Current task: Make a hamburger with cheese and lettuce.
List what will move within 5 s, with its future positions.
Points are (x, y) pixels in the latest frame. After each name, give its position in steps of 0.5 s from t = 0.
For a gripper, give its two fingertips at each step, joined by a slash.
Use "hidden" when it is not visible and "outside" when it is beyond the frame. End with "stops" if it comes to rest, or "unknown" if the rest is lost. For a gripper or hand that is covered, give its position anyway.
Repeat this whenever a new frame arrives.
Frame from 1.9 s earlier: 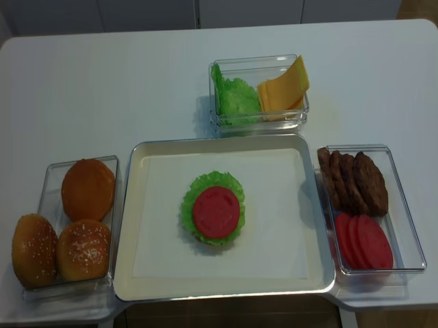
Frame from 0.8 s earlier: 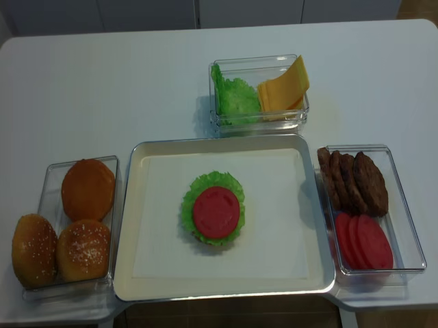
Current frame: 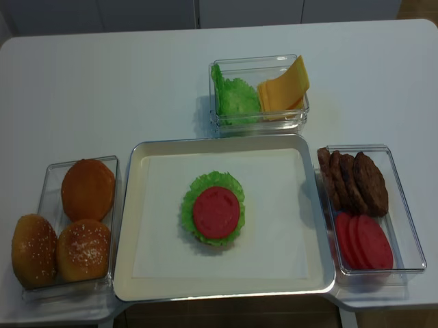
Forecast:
black robot gripper: outside outside (424, 161)/(437, 159) (370, 149)/(400, 145) (322, 159)/(359, 154) (310, 170)/(344, 166) (312, 174)/(341, 171) (315, 172)/(337, 169) (317, 172)/(336, 170) (323, 174)/(335, 171) (326, 173)/(336, 171)

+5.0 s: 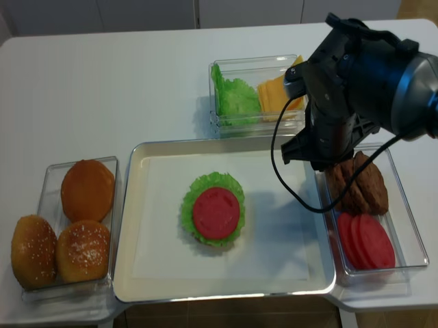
brown burger patty: (333, 178) (338, 159) (338, 129) (268, 140) (223, 162) (233, 173) (243, 184) (235, 190) (228, 193) stops
black robot gripper: (326, 173)/(336, 171) (332, 150)/(343, 149) (331, 119)/(342, 118) (259, 138)/(270, 133) (212, 163)/(224, 156) (222, 175)/(234, 167) (233, 186)/(244, 178) (225, 192)/(237, 183) (220, 196)/(230, 187) stops

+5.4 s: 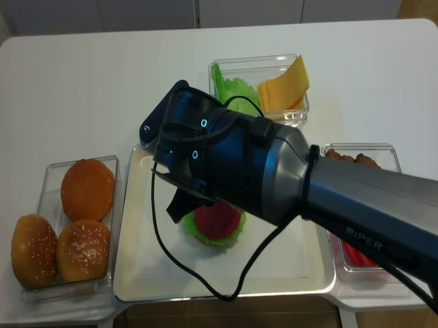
brown burger patty: (227, 193) (226, 193) (225, 194) (220, 198) (218, 210) stops
black robot gripper: (218, 196)/(229, 187) (217, 197)/(229, 187) (207, 208)/(235, 185) (195, 220)/(240, 181) (190, 226)/(241, 185) (236, 152)/(278, 130) (314, 119)/(355, 110) (370, 96)/(410, 96) outside outside outside

